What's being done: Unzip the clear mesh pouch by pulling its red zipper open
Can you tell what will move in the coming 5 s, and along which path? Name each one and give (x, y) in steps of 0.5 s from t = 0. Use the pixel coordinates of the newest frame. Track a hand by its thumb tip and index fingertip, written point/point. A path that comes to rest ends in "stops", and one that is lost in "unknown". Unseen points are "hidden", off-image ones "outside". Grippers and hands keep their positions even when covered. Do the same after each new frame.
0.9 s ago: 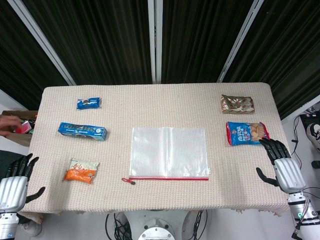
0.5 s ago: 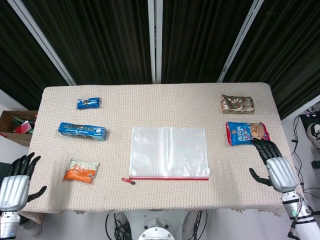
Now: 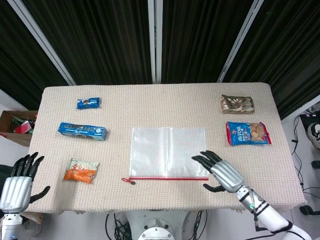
left robot hand: (50, 187)/(43, 157) (50, 187)/(43, 157) (49, 186)/(43, 156) (47, 187)/(41, 157) (46, 187)/(40, 158) (46, 187)/(39, 158) (50, 186)/(43, 156) (64, 182)/(60, 151) (98, 177)/(101, 152) (126, 175)/(131, 156) (135, 175)/(139, 160)
right robot hand: (204, 185)/(192, 157) (162, 187)/(149, 169) (141, 184)/(127, 171) (128, 187)/(115, 171) (123, 183)/(114, 175) (121, 182)/(116, 178) (121, 182)/(118, 180) (123, 181)/(120, 179) (127, 176)/(124, 174) (131, 172)/(128, 170) (133, 170)/(130, 168)

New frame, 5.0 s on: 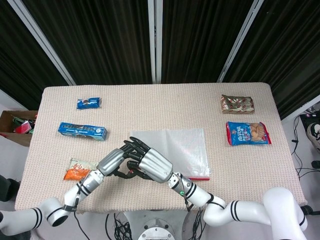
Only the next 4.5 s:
clear mesh pouch with red zipper: (170, 153) (170, 152) (170, 152) (166, 152) (164, 152) (161, 152) (158, 150) (154, 147) (152, 144) (152, 143)
left robot hand: (135, 175)/(139, 160) (137, 174)/(141, 163) (138, 173)/(140, 166) (138, 171)/(138, 166) (138, 169)/(138, 166) (135, 167)/(134, 163) (131, 162)/(129, 159) (124, 158)/(122, 155) (120, 157)/(118, 155) (121, 159)/(118, 157)
right robot hand: (133, 170)/(130, 168) (133, 169)/(130, 166) (132, 170)/(130, 169) (140, 169)/(138, 167) (146, 168)/(144, 166) (150, 167)/(148, 165) (160, 169)/(159, 166) (182, 170)/(181, 167) (202, 169)/(201, 166) (209, 167)/(207, 165)

